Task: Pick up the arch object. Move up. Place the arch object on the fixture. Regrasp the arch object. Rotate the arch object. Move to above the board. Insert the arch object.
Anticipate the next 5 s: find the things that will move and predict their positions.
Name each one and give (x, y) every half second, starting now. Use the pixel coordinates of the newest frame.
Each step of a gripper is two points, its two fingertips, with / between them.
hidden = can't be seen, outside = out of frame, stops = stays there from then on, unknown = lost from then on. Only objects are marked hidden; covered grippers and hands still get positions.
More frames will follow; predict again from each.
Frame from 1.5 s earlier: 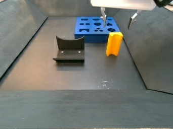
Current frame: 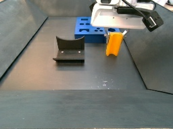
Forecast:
orange arch block: (114, 44) (116, 38) (119, 29) (123, 18) (126, 8) (124, 2) hidden hidden hidden (85, 1) (86, 4)
gripper: (107, 42)/(119, 43) (111, 37)/(119, 38) (113, 28)/(123, 28) (117, 17)/(126, 17) (121, 3)/(131, 5) outside outside outside outside outside outside

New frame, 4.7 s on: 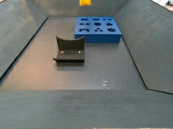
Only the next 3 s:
orange arch block: (85, 1) (86, 6) (85, 12) (84, 16) (81, 20) (84, 20) (82, 23)
gripper: outside (82, 4)/(90, 3) (81, 13)/(89, 13) (80, 17)/(87, 17) (77, 18)/(85, 18) (80, 18)/(88, 18) (79, 21)/(86, 21)

